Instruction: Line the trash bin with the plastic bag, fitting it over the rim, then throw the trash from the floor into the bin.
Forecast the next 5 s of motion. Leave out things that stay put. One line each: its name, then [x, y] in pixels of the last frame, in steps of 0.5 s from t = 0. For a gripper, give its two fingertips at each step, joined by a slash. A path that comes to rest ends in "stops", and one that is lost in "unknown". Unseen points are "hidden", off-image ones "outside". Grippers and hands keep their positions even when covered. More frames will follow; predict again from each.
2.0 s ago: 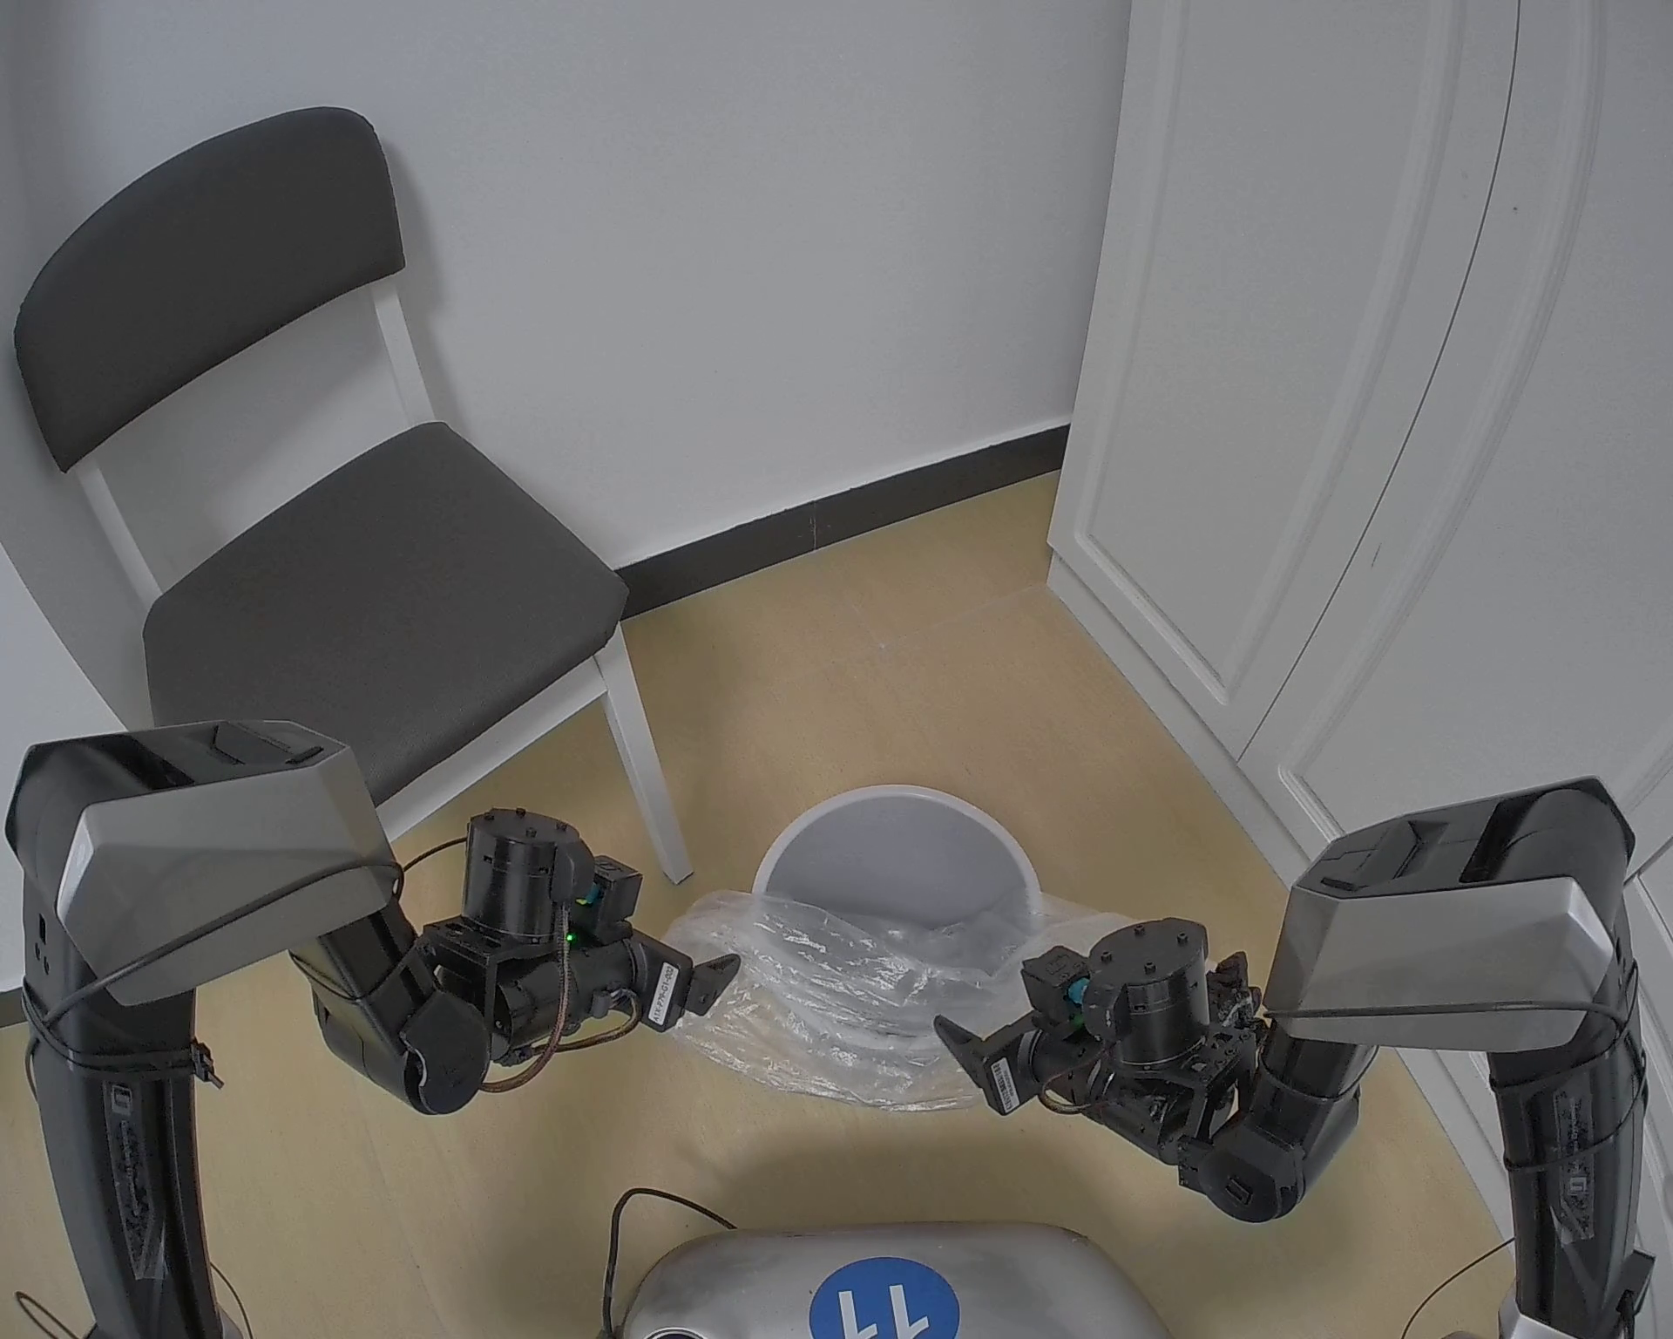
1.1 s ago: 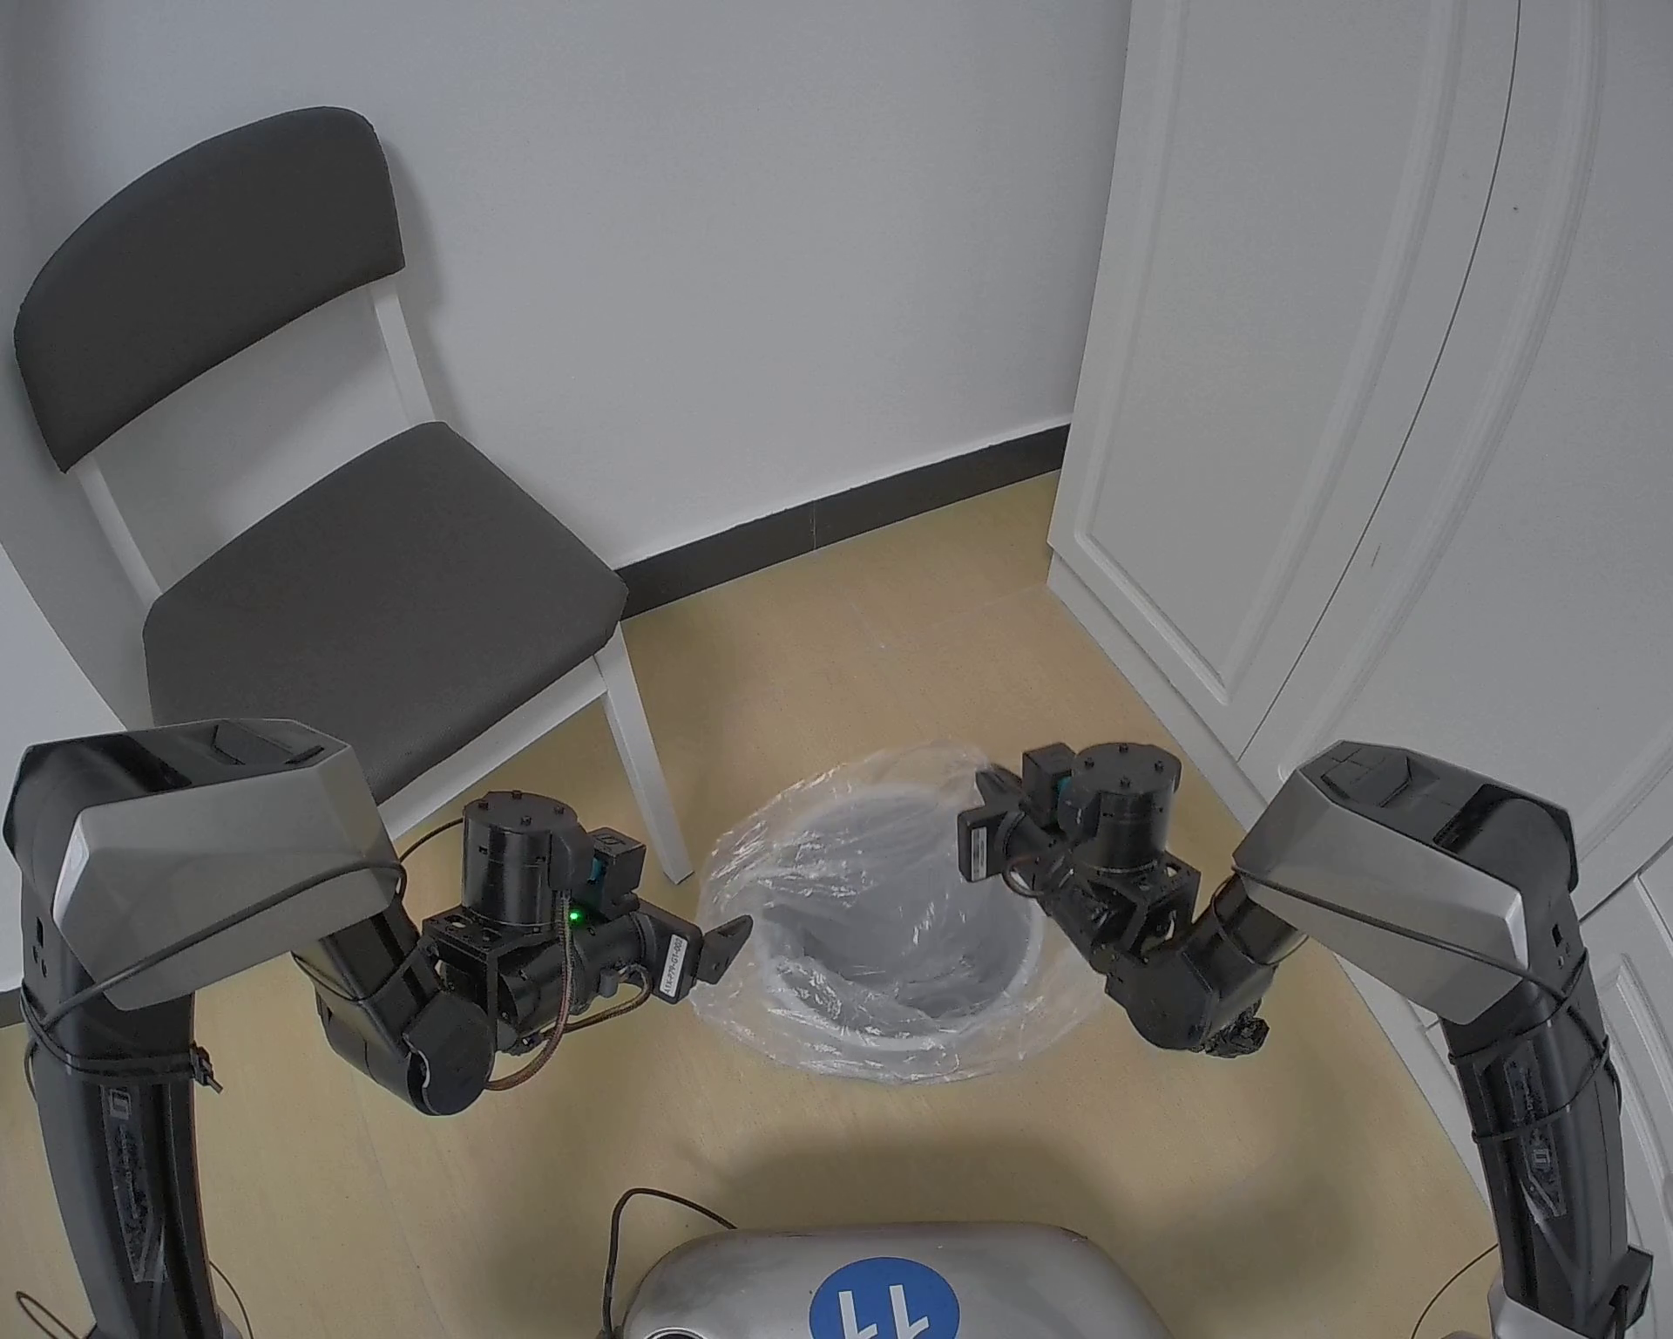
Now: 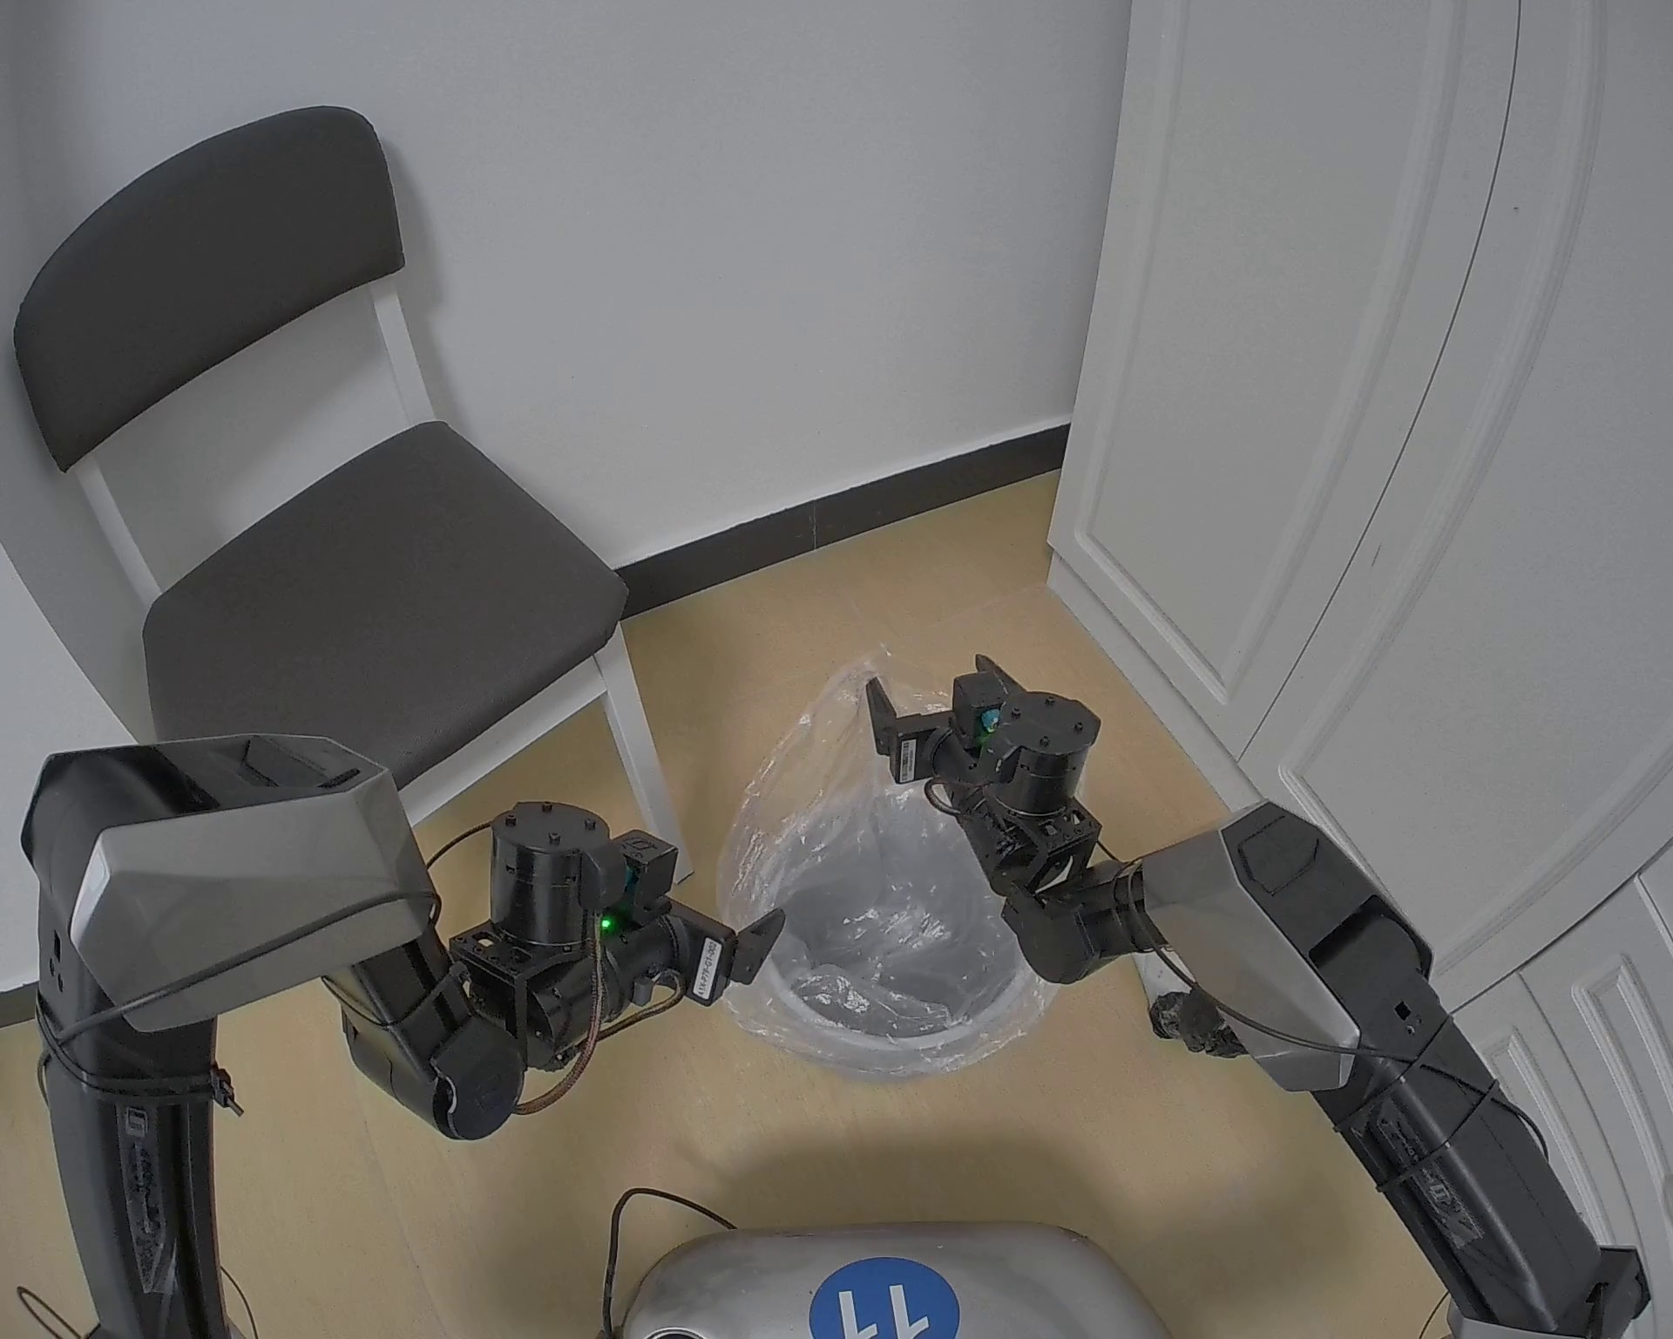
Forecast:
clear plastic bag: [891, 884] [899, 882] [908, 879] [910, 877] [909, 868] [903, 866] [898, 872] [889, 892] [879, 916] [877, 931] [877, 934]
robot's left gripper: [656, 859]/[775, 915] [682, 871]/[804, 927] [704, 852]/[832, 891] [680, 834]/[805, 857] [641, 804]/[762, 812] [626, 803]/[744, 807] [615, 808]/[731, 811] [599, 829]/[711, 833] [580, 872]/[691, 884] [577, 899]/[688, 922] [586, 896]/[695, 919]
robot's right gripper: [876, 680]/[976, 661] [880, 755]/[993, 719] [1007, 857]/[1126, 831] [1068, 792]/[1177, 794] [1046, 761]/[1145, 786] [1036, 758]/[1130, 784] [1036, 767]/[1126, 793] [1033, 784]/[1122, 809] [1042, 797]/[1130, 821] [1039, 823]/[1129, 843] [1036, 832]/[1126, 851]

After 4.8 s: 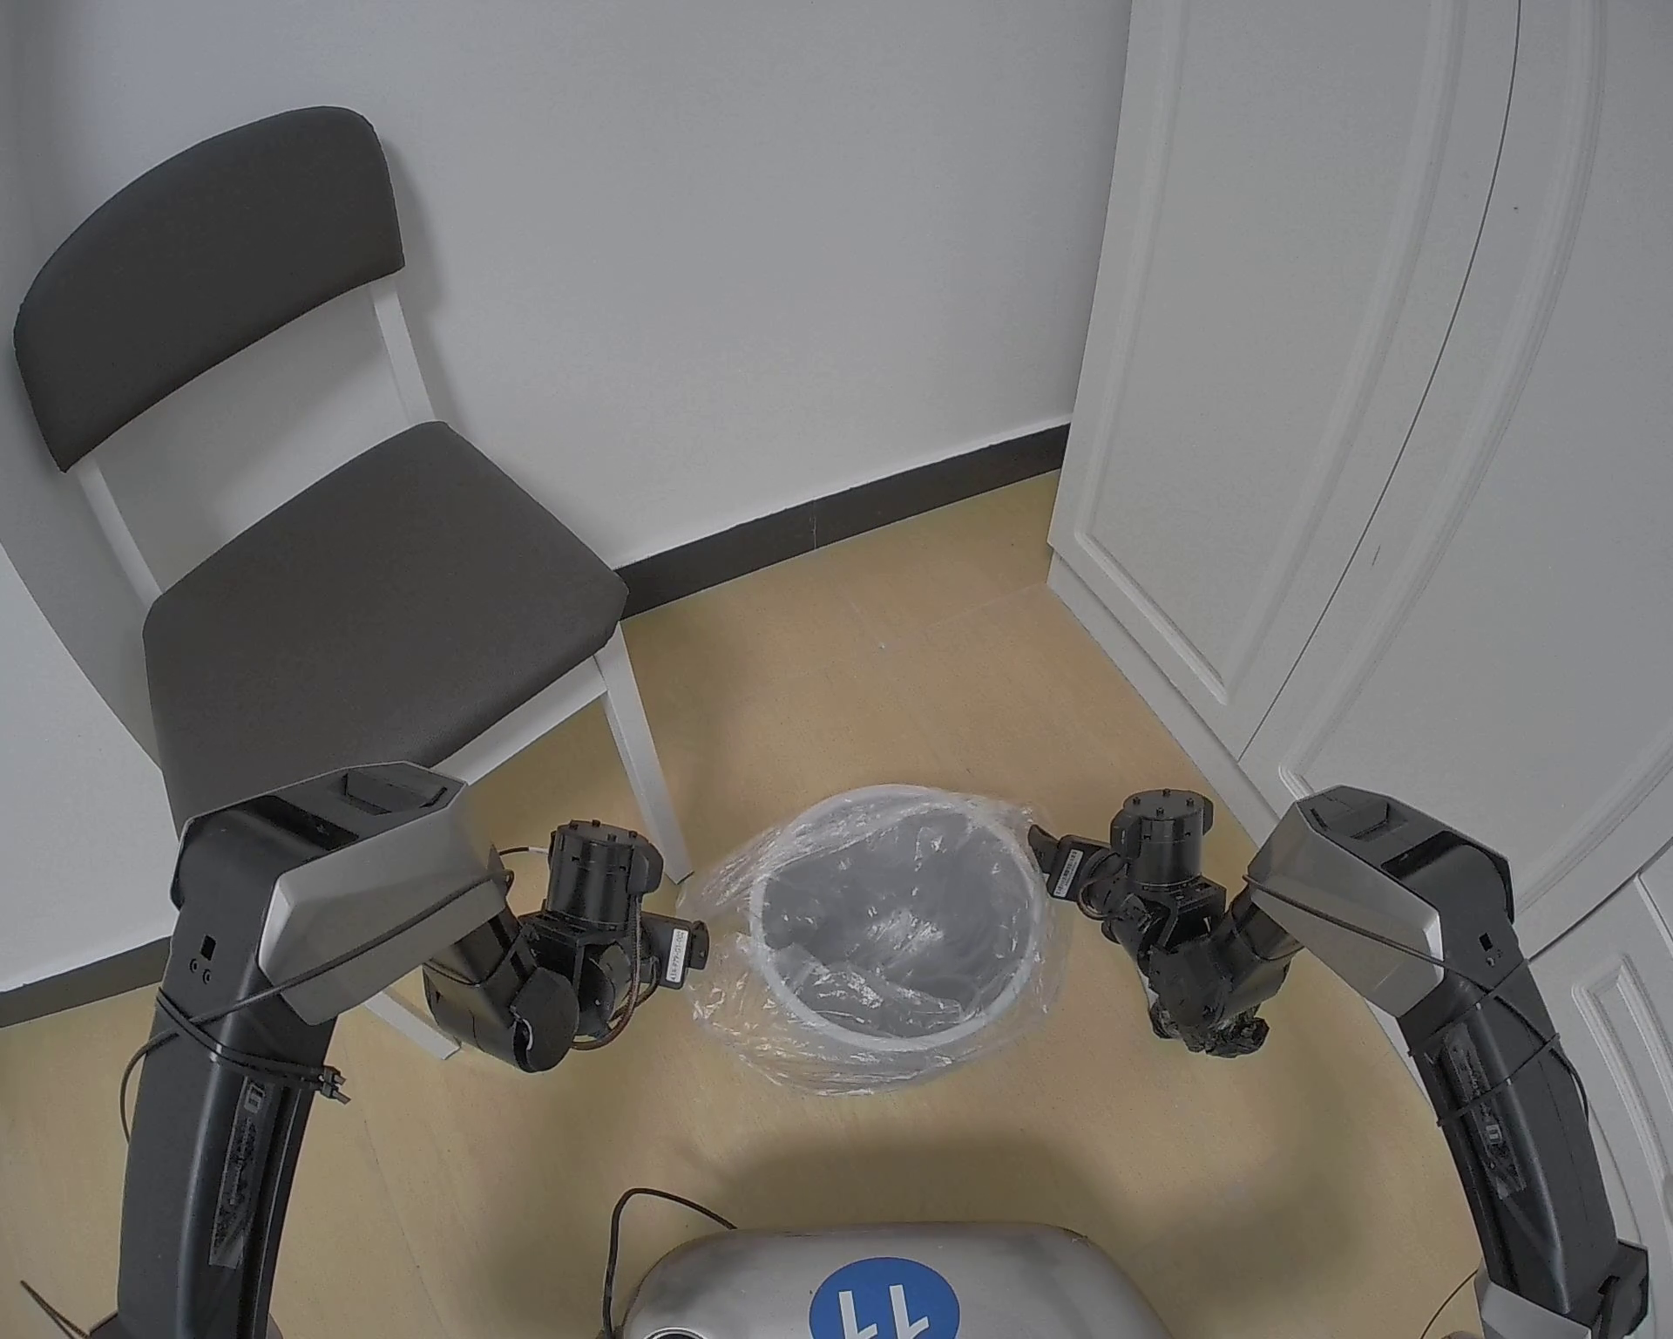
robot's left gripper: [585, 903]/[694, 927] [575, 880]/[684, 898] [587, 842]/[698, 851] [594, 832]/[705, 838] [588, 864]/[703, 880] [590, 903]/[712, 928] [612, 902]/[725, 932] [603, 884]/[709, 911] [602, 872]/[707, 897] [566, 909]/[682, 943] [639, 861]/[766, 904]
robot's right gripper: [1037, 830]/[1127, 850] [1048, 843]/[1139, 863] [1049, 818]/[1142, 838] [1049, 826]/[1144, 839] [1052, 833]/[1154, 832] [967, 839]/[1080, 817] [1012, 801]/[1120, 786] [1020, 802]/[1125, 789] [1009, 818]/[1113, 804] [925, 893]/[1035, 869] [913, 947]/[1023, 916]

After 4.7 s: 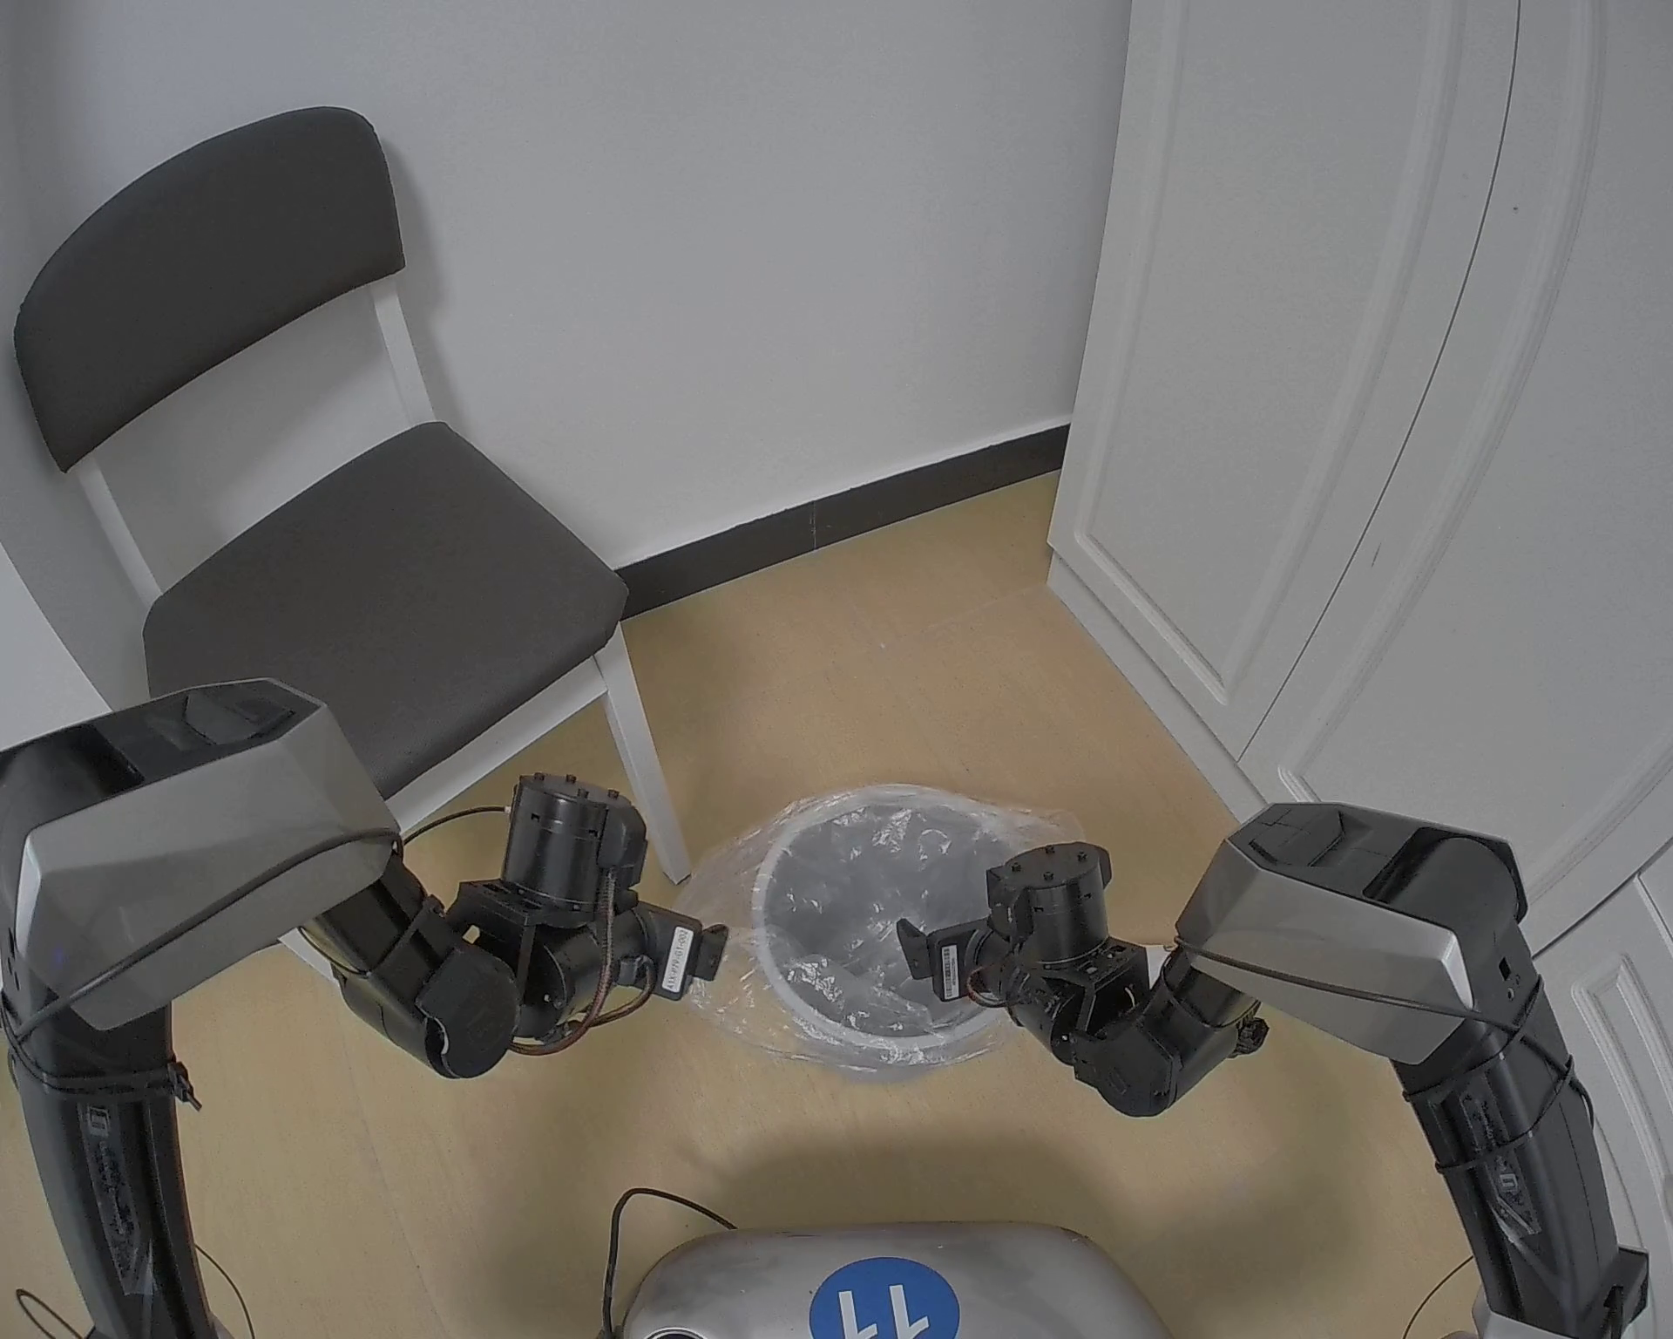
robot's left gripper: [593, 889]/[716, 930] [663, 861]/[790, 905] [708, 869]/[830, 919] [740, 877]/[853, 936] [744, 865]/[850, 925] [715, 910]/[820, 978] [724, 908]/[837, 974] [721, 918]/[836, 983] [722, 913]/[841, 974] [687, 923]/[816, 977] [675, 923]/[814, 967]
robot's right gripper: [908, 923]/[1018, 896] [918, 959]/[1028, 920] [961, 951]/[1070, 899] [1013, 909]/[1122, 858] [1062, 880]/[1168, 830] [1113, 871]/[1212, 817] [1112, 898]/[1205, 850] [1066, 889]/[1160, 870] [1062, 892]/[1153, 886] [1127, 846]/[1218, 830] [1069, 834]/[1158, 831]

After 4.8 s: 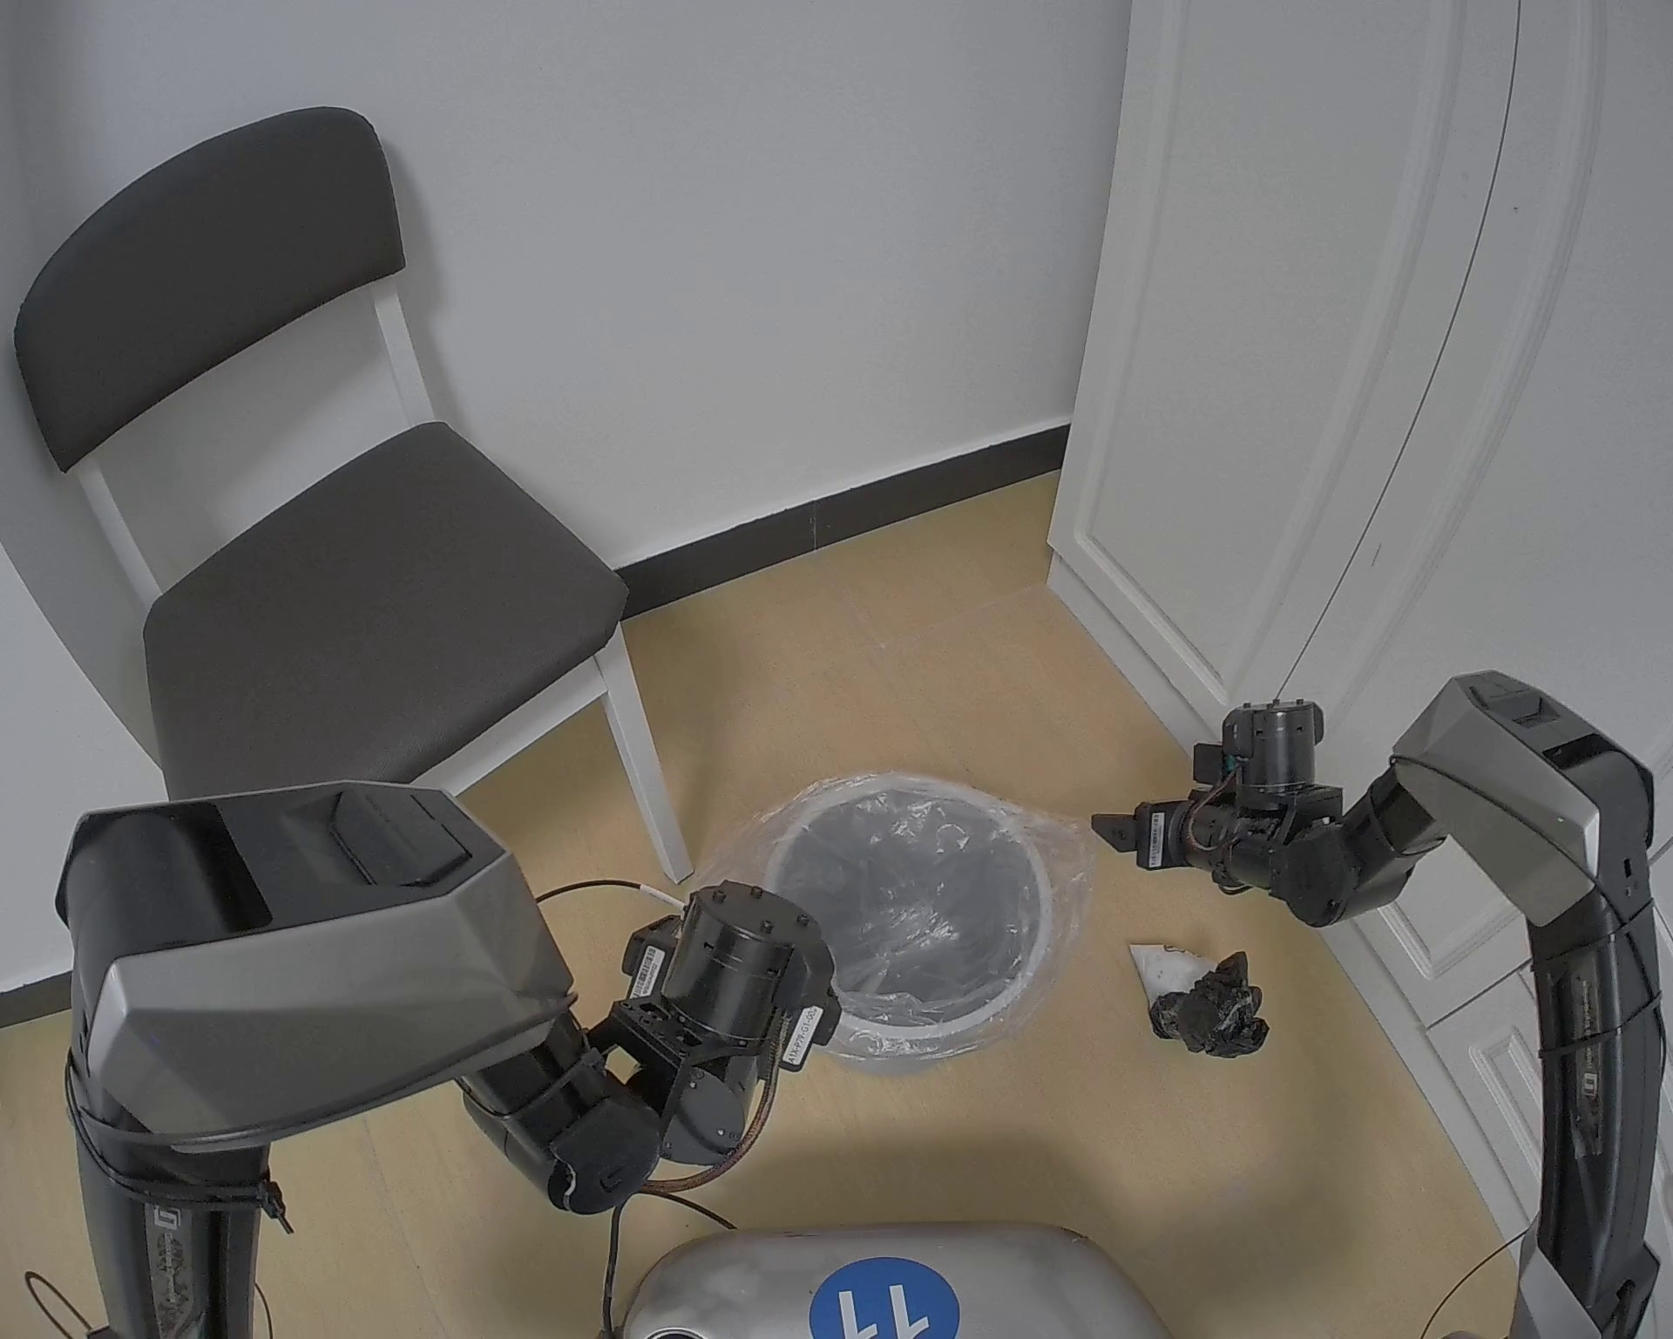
robot's left gripper: [676, 926]/[811, 975] [670, 920]/[813, 963] [672, 922]/[821, 966] [666, 926]/[818, 970] [676, 928]/[828, 975] [687, 917]/[842, 966] [671, 894]/[830, 944] stops
robot's right gripper: [1101, 819]/[1191, 810] [1053, 886]/[1143, 881] [1033, 989]/[1125, 953] [1066, 1019]/[1153, 954] [1063, 858]/[1162, 806] [980, 813]/[1070, 739] [949, 839]/[1034, 763] [974, 782]/[1064, 717] [984, 747]/[1082, 702] [983, 737]/[1080, 721] [984, 762]/[1077, 750]

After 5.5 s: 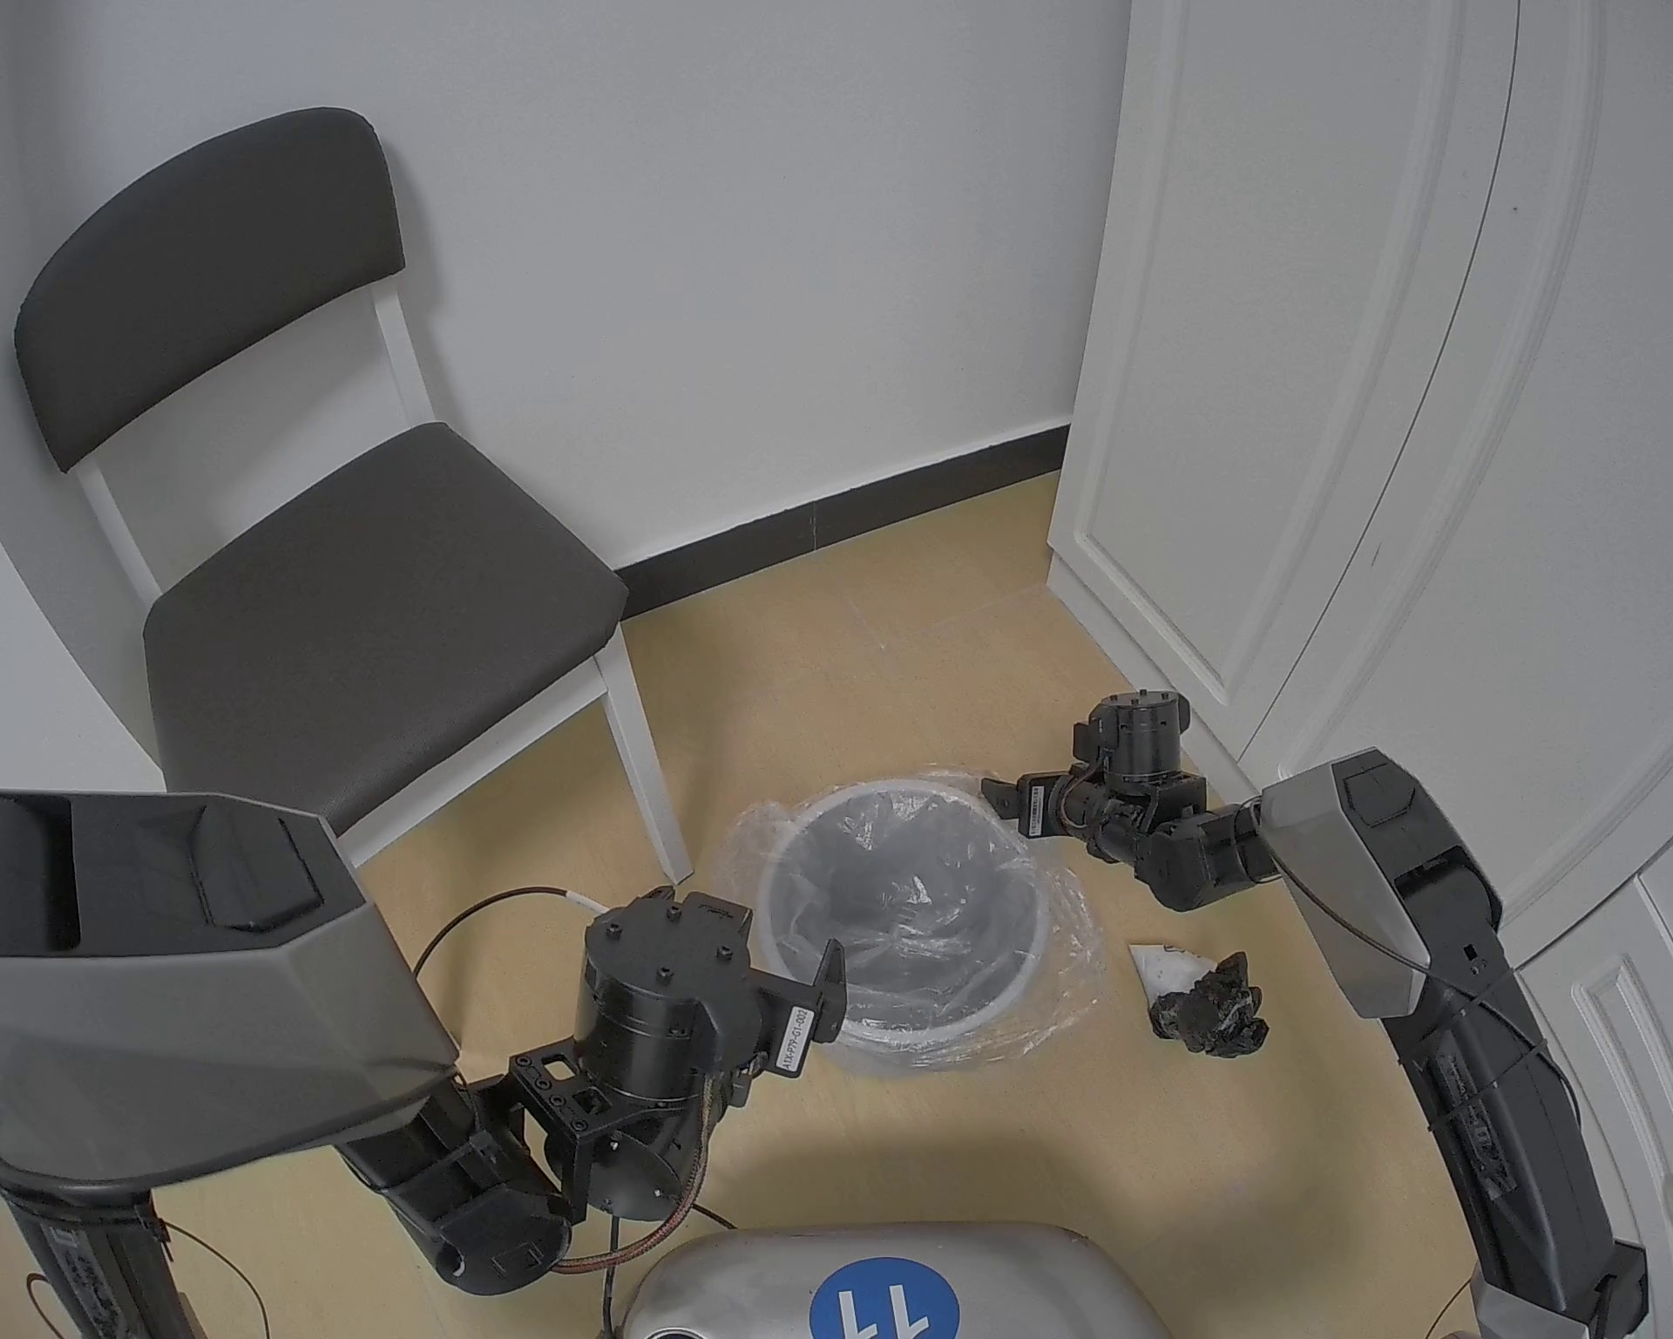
robot's left gripper: [668, 898]/[826, 946] [667, 899]/[825, 947] [666, 897]/[825, 945] [666, 901]/[824, 949] [669, 879]/[817, 930] [648, 863]/[774, 915] [692, 862]/[811, 919] [692, 904]/[805, 966] [647, 927]/[762, 987] [609, 931]/[725, 984] [627, 868]/[746, 914]
robot's right gripper: [989, 785]/[1079, 777] [989, 796]/[1078, 788] [1024, 806]/[1119, 800] [1050, 834]/[1145, 835] [1034, 856]/[1125, 861] [1035, 850]/[1125, 856] [1039, 840]/[1132, 839] [1042, 830]/[1136, 825] [1049, 827]/[1142, 822] stops

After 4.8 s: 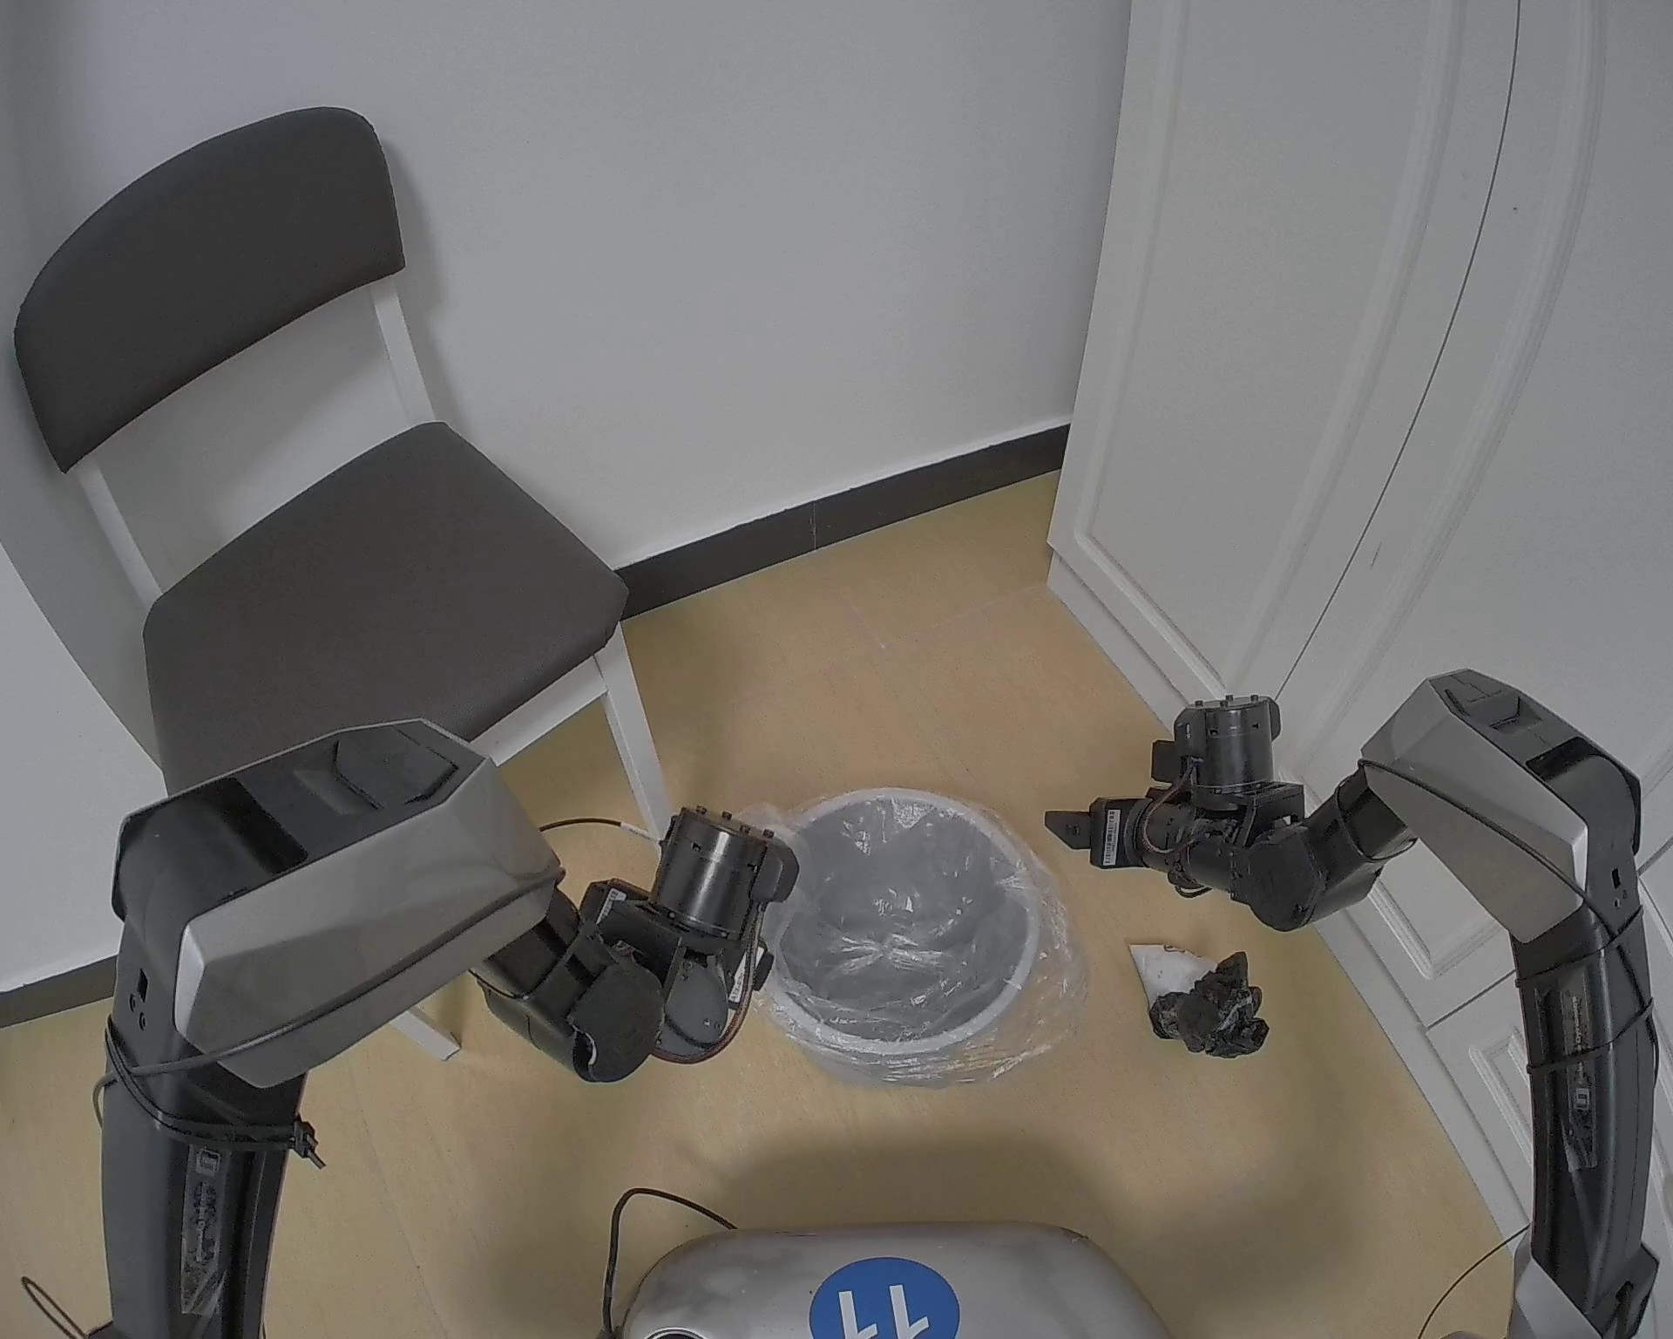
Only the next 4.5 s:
robot's left gripper: [616, 891]/[735, 940] [614, 858]/[730, 899] [613, 875]/[724, 914] [608, 889]/[715, 928] [582, 903]/[696, 932] [580, 901]/[718, 936] [477, 754]/[664, 787] [130, 622]/[283, 614] outside outside
robot's right gripper: [1052, 818]/[1146, 814] [1052, 818]/[1146, 814] [1052, 820]/[1146, 816] [1053, 826]/[1146, 822] [1054, 838]/[1149, 827] [1088, 778]/[1195, 750] [1216, 651]/[1336, 633] [1535, 552]/[1632, 572] outside outside

